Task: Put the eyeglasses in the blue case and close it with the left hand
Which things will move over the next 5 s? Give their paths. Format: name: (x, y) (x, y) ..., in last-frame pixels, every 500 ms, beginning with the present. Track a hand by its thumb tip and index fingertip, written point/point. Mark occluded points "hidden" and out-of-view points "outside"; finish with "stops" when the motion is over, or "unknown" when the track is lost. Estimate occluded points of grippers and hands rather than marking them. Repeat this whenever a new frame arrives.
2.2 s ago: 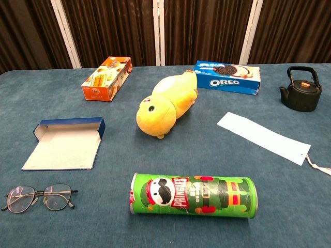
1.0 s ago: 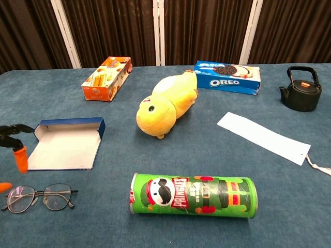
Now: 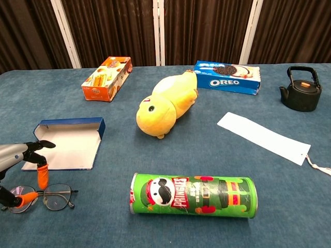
wire-frame eyeglasses: (39, 198) (40, 198) (38, 196) (46, 161) (60, 137) (69, 135) (72, 136) (72, 136) (72, 135) (74, 133) (74, 133)
left robot hand: (37, 194)/(43, 188) (40, 194)/(42, 191) (37, 191)/(37, 189) (43, 157)/(43, 155) (58, 133)/(58, 131) (66, 130)/(71, 118) (68, 131)/(79, 102) (66, 140)/(79, 92) (71, 137)/(82, 91) (73, 129)/(83, 84) (59, 132)/(73, 86)

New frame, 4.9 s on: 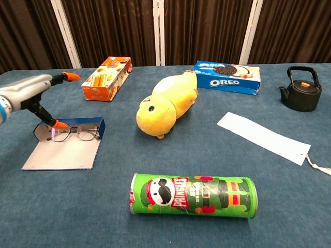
wire-frame eyeglasses: (74, 133) (74, 133) (74, 133) (74, 133) (74, 133) (76, 129) (80, 124) (81, 121) (81, 121) (74, 127) (57, 137)
blue glasses case: (66, 143) (66, 143) (66, 143) (66, 143) (67, 143) (69, 138) (73, 131) (75, 124) (75, 123) (67, 129) (50, 135)
left robot hand: (67, 127)/(80, 78) (25, 154)/(49, 120) (42, 168)/(58, 144) (53, 169)/(67, 148) (57, 171)/(70, 151) (58, 164)/(70, 148) (58, 151)/(69, 143) (61, 140)/(69, 134) (59, 133)/(66, 129) (48, 135)/(51, 132) (24, 129)/(28, 127)

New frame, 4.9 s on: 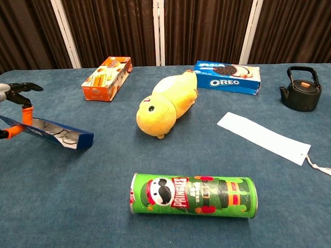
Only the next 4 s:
wire-frame eyeglasses: (58, 134) (52, 147) (55, 147) (55, 147) (55, 147) (54, 149) stops
blue glasses case: (52, 133) (44, 144) (53, 145) (54, 147) (54, 147) (53, 149) (51, 149) stops
left robot hand: (23, 128)/(27, 126) (27, 136)/(31, 133) (39, 136)/(53, 121) (35, 139)/(58, 87) (37, 158)/(66, 122) (47, 159)/(59, 136) (46, 160)/(56, 136) (36, 150)/(55, 113) (24, 132)/(51, 78)

